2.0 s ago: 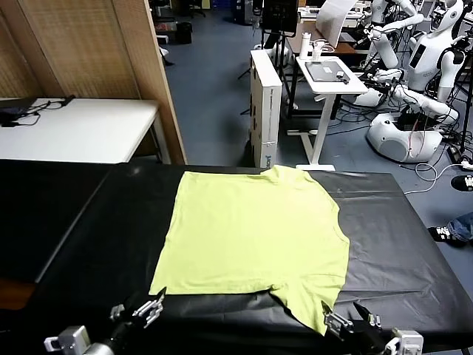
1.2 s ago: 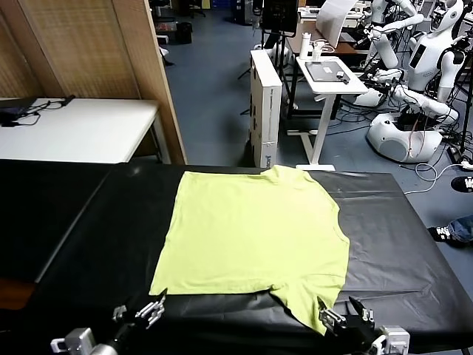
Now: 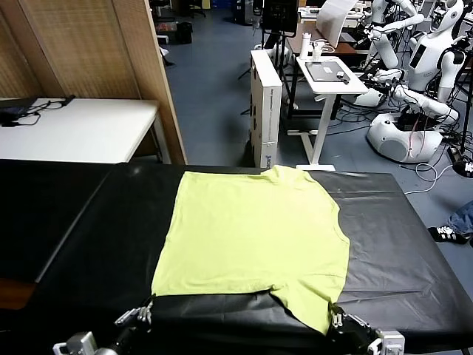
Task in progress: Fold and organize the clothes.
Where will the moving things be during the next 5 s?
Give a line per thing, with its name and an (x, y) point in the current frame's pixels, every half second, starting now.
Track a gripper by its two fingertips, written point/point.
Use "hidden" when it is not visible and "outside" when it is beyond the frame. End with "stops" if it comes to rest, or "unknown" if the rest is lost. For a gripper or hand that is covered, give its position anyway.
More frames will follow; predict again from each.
yellow-green T-shirt: (256, 237) (255, 243) (255, 242) (254, 230) (254, 223) stops
robot's left gripper: (154, 296)/(156, 296) (142, 300)/(145, 300) (151, 272)/(154, 271) (148, 244)/(151, 243) (152, 241)/(154, 240) (154, 239)/(156, 239) (158, 238)/(160, 237) (143, 249)/(168, 242) (147, 260)/(173, 253) (152, 262)/(172, 257) (152, 264)/(155, 263)
robot's right gripper: (334, 302)/(331, 302) (338, 317)/(335, 317) (336, 277)/(333, 277) (325, 245)/(322, 245) (320, 230)/(318, 230) (321, 225)/(319, 225) (324, 226)/(322, 226) (343, 230)/(316, 234) (351, 256)/(322, 262) (347, 257)/(328, 261) (343, 255)/(341, 256)

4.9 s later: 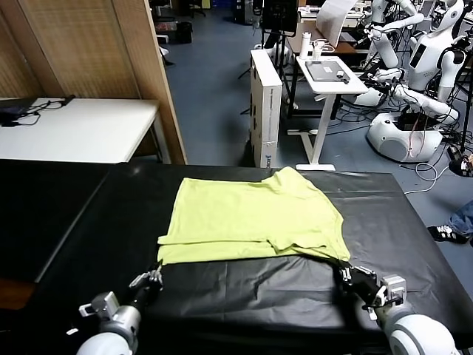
yellow-green T-shirt: (254, 220) (245, 229) (239, 239) (238, 240) stops
robot's left gripper: (156, 263)/(159, 262) (142, 271)/(145, 271) (134, 284)/(139, 284) (102, 298)/(135, 291) (111, 261)/(142, 257) (139, 218)/(164, 213) (156, 193)/(178, 189) (155, 190)/(176, 186) (155, 191)/(177, 188) (154, 193)/(176, 190) (158, 194)/(173, 191)
robot's right gripper: (342, 256)/(340, 257) (343, 268)/(341, 269) (340, 273)/(335, 275) (350, 260)/(319, 268) (353, 223)/(324, 229) (339, 198)/(314, 202) (307, 189)/(286, 193) (303, 184)/(282, 187) (300, 182)/(280, 186) (299, 184)/(279, 188) (296, 185)/(279, 188)

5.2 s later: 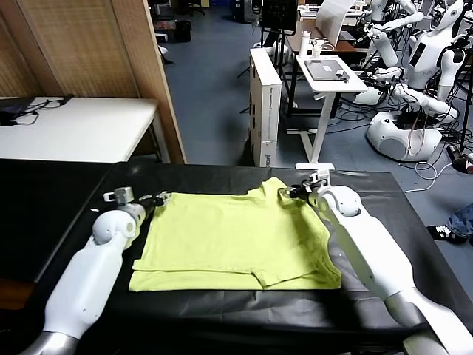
yellow-green T-shirt: (236, 241) (236, 241) (236, 241) (236, 243) (236, 244) (236, 247) (236, 251) (236, 256) stops
robot's left gripper: (158, 193)/(172, 192) (163, 194)/(167, 193) (165, 193)/(167, 192) (162, 192)/(164, 191) (155, 195)/(157, 195) (148, 214)/(150, 214) (149, 246)/(151, 246) (146, 257)/(148, 257) (125, 262)/(149, 262) (111, 251)/(140, 251) (134, 231)/(159, 228)
robot's right gripper: (295, 185)/(278, 188) (290, 187)/(283, 188) (286, 185)/(284, 185) (290, 178)/(288, 178) (297, 180)/(295, 180) (309, 205)/(307, 206) (315, 237)/(313, 238) (313, 248)/(311, 249) (324, 239)/(304, 248) (330, 224)/(305, 230) (329, 212)/(305, 215)

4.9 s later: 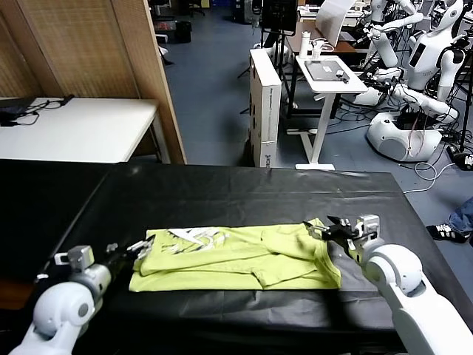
robot's left gripper: (131, 236)/(157, 233) (138, 224)/(163, 221) (140, 234)/(164, 230) (150, 232)/(153, 231) (147, 230)/(149, 230) (133, 227)/(149, 225) (131, 247)/(153, 242) (131, 261)/(152, 257) (140, 266)/(159, 261) (146, 267)/(165, 261) (149, 262)/(153, 262)
robot's right gripper: (330, 213)/(305, 217) (326, 212)/(302, 215) (323, 215)/(300, 219) (313, 219)/(310, 220) (317, 220)/(315, 220) (324, 208)/(307, 209) (351, 195)/(324, 200) (370, 213)/(341, 218) (371, 216)/(340, 221) (363, 218)/(333, 224) (357, 219)/(328, 225)

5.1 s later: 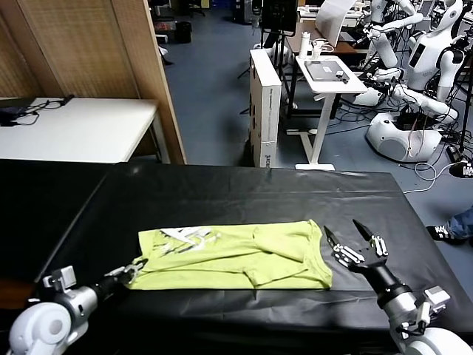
yellow-green T-shirt: (231, 257) (200, 257) (199, 258) (216, 258) (232, 258) stops
robot's left gripper: (144, 260)/(148, 260) (97, 244)/(101, 244) (163, 241)/(166, 240) (238, 239)/(241, 239) (262, 245)/(265, 245) (259, 247)/(267, 246) (239, 247)/(263, 244) (194, 240)/(219, 236) (192, 242)/(217, 238) (191, 242)/(216, 239) (180, 242)/(206, 239)
robot's right gripper: (357, 220)/(327, 225) (352, 223)/(323, 227) (363, 235)/(332, 240) (366, 247)/(335, 251) (363, 248)/(333, 252) (353, 246)/(322, 252) (319, 248)/(291, 261) (289, 260)/(267, 286) (283, 273)/(268, 293) (278, 284)/(276, 287) (300, 271)/(275, 291)

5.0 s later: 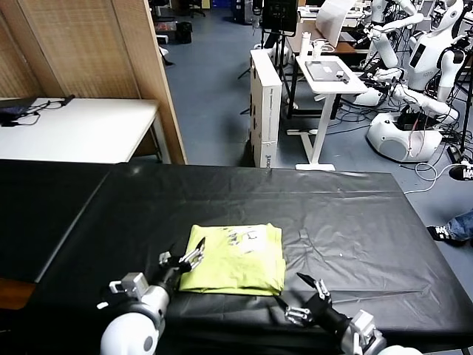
yellow-green T-shirt: (234, 260) (234, 260) (234, 260) (235, 260) (190, 257) (131, 235) (179, 239) (200, 250) (200, 250) (209, 250) (222, 251)
robot's left gripper: (180, 242)/(206, 239) (178, 248)/(202, 242) (182, 251)/(204, 245) (193, 251)/(199, 249) (154, 239)/(157, 238) (110, 204)/(114, 204) (213, 231)/(216, 231) (207, 229)/(234, 230) (183, 225)/(212, 226) (169, 221)/(198, 221) (158, 221)/(187, 219)
robot's right gripper: (300, 271)/(275, 291) (311, 254)/(283, 270) (316, 252)/(288, 267) (315, 250)/(287, 266) (316, 247)/(289, 260) (316, 252)/(288, 265) (314, 253)/(286, 265) (293, 261)/(267, 265) (260, 254)/(234, 256) (244, 258)/(239, 259) (285, 254)/(282, 254)

